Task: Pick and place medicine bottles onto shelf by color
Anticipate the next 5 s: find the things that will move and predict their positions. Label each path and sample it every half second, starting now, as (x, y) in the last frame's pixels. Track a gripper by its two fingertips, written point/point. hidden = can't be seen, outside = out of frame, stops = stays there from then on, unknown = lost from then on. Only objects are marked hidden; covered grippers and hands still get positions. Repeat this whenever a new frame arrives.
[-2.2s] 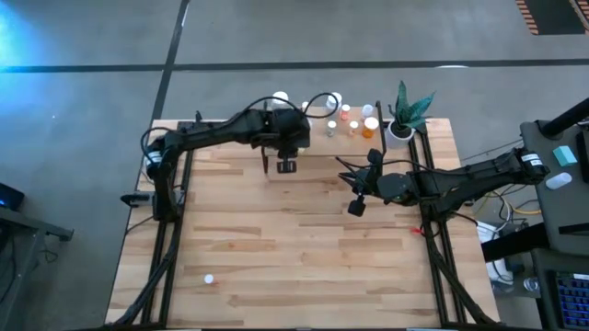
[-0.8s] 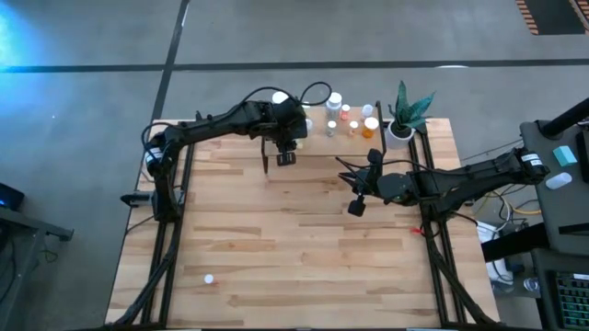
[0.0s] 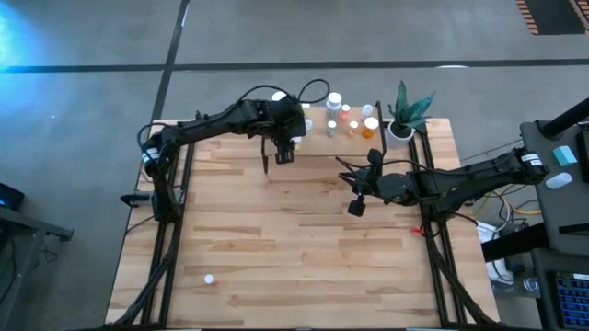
robot's left gripper: (294, 132)/(295, 142) (275, 171)/(274, 177) (228, 251)/(227, 254) (216, 268)/(213, 282) (211, 272)/(207, 286) (210, 275)/(208, 284) (239, 257)/(237, 263) (292, 208)/(290, 214) (296, 207)/(294, 212) (293, 210)/(291, 215) (290, 210)/(288, 216)

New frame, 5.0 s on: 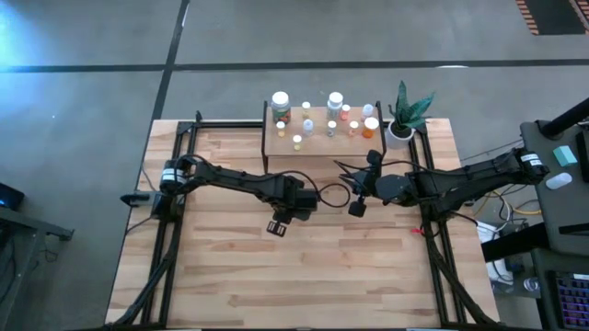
small pink bottle with white cap: hidden hidden (292, 217) (292, 217) (292, 217) (292, 217) (293, 217) (304, 199) (327, 159) (335, 144) (336, 144)
robot's left gripper: (290, 210)/(288, 216) (294, 207)/(290, 217) (284, 205)/(281, 216) (266, 203)/(265, 207) (258, 203)/(257, 206) stops
robot's right gripper: (339, 176)/(339, 176) (340, 176)/(340, 176) (335, 180)/(335, 179) (312, 205)/(312, 203) (298, 221)/(299, 204) (290, 221)/(291, 207) (289, 219)/(289, 213) (296, 206)/(297, 199) (328, 145)/(333, 140) (330, 143)/(336, 137) (332, 141)/(340, 133)

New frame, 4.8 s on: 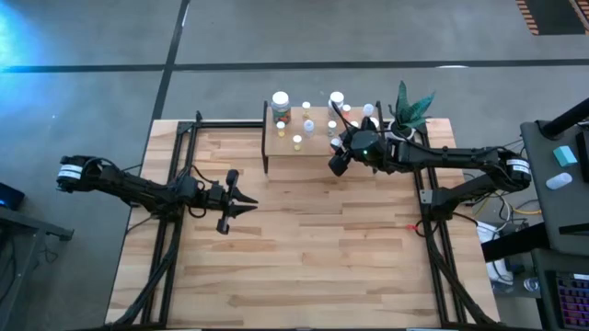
robot's left gripper: (258, 203)/(257, 206) (258, 203)/(257, 206) (258, 204)/(258, 207) (258, 204)/(258, 207) (258, 204)/(258, 207) (258, 203)/(258, 206) (253, 191)/(253, 194) (243, 185)/(243, 188) (239, 176)/(240, 179) (236, 176)/(236, 179) (230, 181)/(230, 184)
robot's right gripper: (331, 143)/(338, 135) (332, 139)/(341, 131) (332, 138)/(340, 129) (338, 151)/(339, 151) (339, 145)/(339, 145) (338, 169)/(338, 168) (360, 185)/(360, 184) (380, 180)/(380, 180) (375, 172)/(375, 172) stops

